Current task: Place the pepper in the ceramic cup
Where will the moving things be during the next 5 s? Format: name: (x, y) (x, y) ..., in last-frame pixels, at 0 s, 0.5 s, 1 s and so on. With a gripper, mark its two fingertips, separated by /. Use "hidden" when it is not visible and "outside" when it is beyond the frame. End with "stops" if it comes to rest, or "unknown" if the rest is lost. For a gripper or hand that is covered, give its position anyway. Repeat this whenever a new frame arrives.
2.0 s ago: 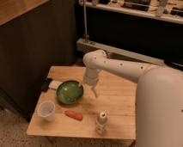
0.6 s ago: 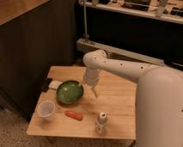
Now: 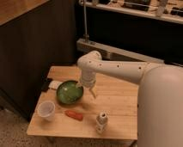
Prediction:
robot's right gripper: (93, 96)/(76, 87) (92, 97)/(75, 88) (91, 97)/(74, 89) (91, 98)/(73, 90) (90, 98)/(71, 92) (88, 99)/(70, 93) (87, 99)/(68, 94) (85, 100)/(67, 95) (84, 101)/(65, 96) (83, 102)/(64, 97) (82, 103)/(63, 98)

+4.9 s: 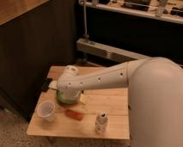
robot's right gripper: (82, 102)/(63, 98) (82, 103)/(63, 98) (81, 104)/(63, 99) (81, 105)/(62, 100) (80, 106)/(62, 102) (78, 108)/(60, 103) (80, 104)/(60, 103) (81, 104)/(61, 103) (81, 104)/(61, 105) (81, 103)/(61, 103) (81, 103)/(61, 106)

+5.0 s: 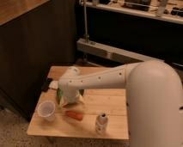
robot's right gripper: (81, 103)/(61, 106) (79, 104)/(60, 108) (76, 105)/(58, 113) (74, 106)/(57, 118) (76, 105)/(59, 116) (76, 105)/(60, 116) (77, 105)/(60, 116) (78, 104)/(61, 115) (78, 103)/(62, 113) (78, 102)/(62, 111) (79, 100)/(62, 109)

